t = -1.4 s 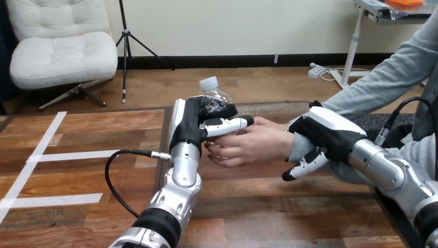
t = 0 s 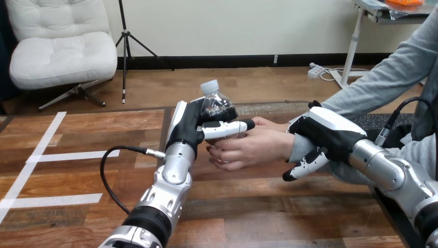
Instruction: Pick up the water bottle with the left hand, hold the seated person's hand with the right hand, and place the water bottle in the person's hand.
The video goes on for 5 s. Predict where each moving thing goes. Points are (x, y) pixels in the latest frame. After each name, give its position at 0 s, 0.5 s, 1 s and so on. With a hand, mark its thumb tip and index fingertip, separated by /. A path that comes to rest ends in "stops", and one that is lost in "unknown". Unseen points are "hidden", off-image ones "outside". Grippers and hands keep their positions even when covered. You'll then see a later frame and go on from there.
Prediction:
clear water bottle with black band: (220, 123) (219, 121) (218, 120) (219, 121) (221, 121) (222, 122) (224, 123) (224, 127) (226, 131) (228, 134) (230, 138)
left robot hand: (253, 124)/(228, 105) (245, 111)/(208, 97) (233, 100)/(189, 89) (206, 92)/(170, 85) (183, 85)/(155, 82) (177, 84)/(155, 80) (171, 82)/(156, 79) (170, 81)/(158, 78) (170, 80)/(162, 76) (168, 78)/(165, 75) (166, 77)/(168, 76)
right robot hand: (285, 177)/(289, 130) (285, 176)/(289, 130) (285, 176)/(289, 130) (286, 176)/(289, 130) (285, 176)/(289, 130) (281, 175)/(285, 130) (277, 174)/(281, 130) (271, 170)/(273, 131) (267, 165)/(268, 130) (270, 154)/(270, 122) (275, 138)/(274, 111)
human hand (nearer the camera) on the left: (236, 133)/(211, 143) (235, 131)/(208, 139) (235, 130)/(206, 136) (236, 130)/(207, 137) (237, 130)/(208, 138) (238, 130)/(210, 139) (239, 131)/(212, 139) (239, 133)/(212, 144) (240, 136)/(212, 148) (242, 139)/(214, 151) (244, 143)/(217, 155)

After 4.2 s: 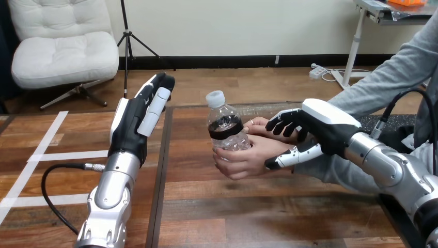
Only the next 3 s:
clear water bottle with black band: (227, 132) (229, 136) (231, 139) (235, 141) (241, 142) (244, 143) (248, 145)
left robot hand: (170, 79)/(163, 75) (167, 78)/(166, 75) (165, 77)/(169, 76) (159, 76)/(167, 76) (147, 80)/(159, 76) (139, 94)/(155, 91) (131, 108)/(151, 105)
right robot hand: (267, 164)/(268, 128) (272, 147)/(272, 117) (277, 131)/(276, 107) (287, 118)/(281, 97) (303, 114)/(285, 94) (307, 125)/(282, 107) (311, 136)/(279, 120)
human hand (nearer the camera) on the left: (241, 137)/(213, 149) (243, 141)/(215, 152) (245, 144)/(218, 156) (249, 147)/(222, 158) (255, 148)/(226, 159) (258, 150)/(230, 160) (261, 151)/(233, 162)
human hand (farther from the camera) on the right: (246, 129)/(242, 128) (247, 129)/(243, 128) (248, 130)/(244, 129) (250, 130)/(246, 129) (254, 130)/(249, 128) (256, 130)/(250, 128) (258, 131)/(251, 128)

